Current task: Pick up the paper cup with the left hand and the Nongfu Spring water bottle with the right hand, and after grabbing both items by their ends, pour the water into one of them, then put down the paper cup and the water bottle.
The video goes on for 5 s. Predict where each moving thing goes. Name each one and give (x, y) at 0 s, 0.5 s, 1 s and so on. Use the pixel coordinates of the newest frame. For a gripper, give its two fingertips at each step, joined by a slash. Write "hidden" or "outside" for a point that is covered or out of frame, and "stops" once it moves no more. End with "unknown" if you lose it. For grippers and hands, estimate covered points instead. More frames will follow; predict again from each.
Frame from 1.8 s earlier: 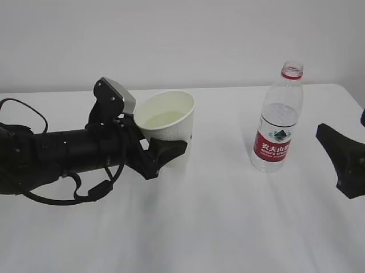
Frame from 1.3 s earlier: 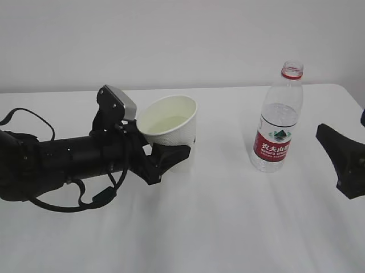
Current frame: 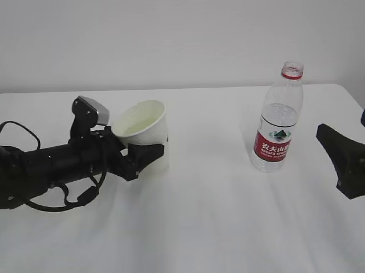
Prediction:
white paper cup: (143, 135) (112, 136) (94, 130) (83, 131) (78, 131) (78, 131) (79, 133) (84, 134) stops
robot's left gripper: (146, 138)/(161, 148) (112, 139)/(130, 147) (93, 134)/(113, 139) (77, 131)/(99, 134) (75, 138)/(97, 141) (76, 139)/(98, 142) (75, 139)/(101, 143) (78, 142)/(107, 147) (77, 140)/(107, 147) (69, 156)/(99, 162) (50, 164)/(83, 169)
robot's right gripper: (322, 132)/(361, 118) (322, 132)/(361, 118) (322, 132)/(361, 118) (322, 133)/(361, 118) (322, 133)/(361, 117) (322, 133)/(361, 117) (322, 133)/(361, 117) (322, 133)/(361, 117) (322, 133)/(361, 117) (322, 133)/(361, 117) (320, 139)/(358, 127)

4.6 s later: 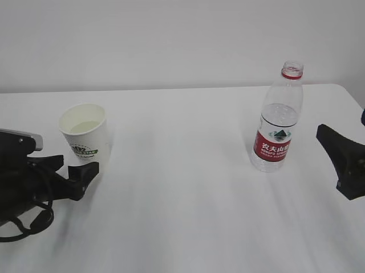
robot's left gripper: (65, 162)/(96, 168) (49, 162)/(81, 167) (34, 139)/(67, 143) (17, 141)/(49, 140) outside/(26, 128) outside outside outside stops
robot's right gripper: (322, 133)/(361, 117) (318, 132)/(355, 119) (312, 82)/(351, 69) (336, 76)/outside outside outside outside outside stops

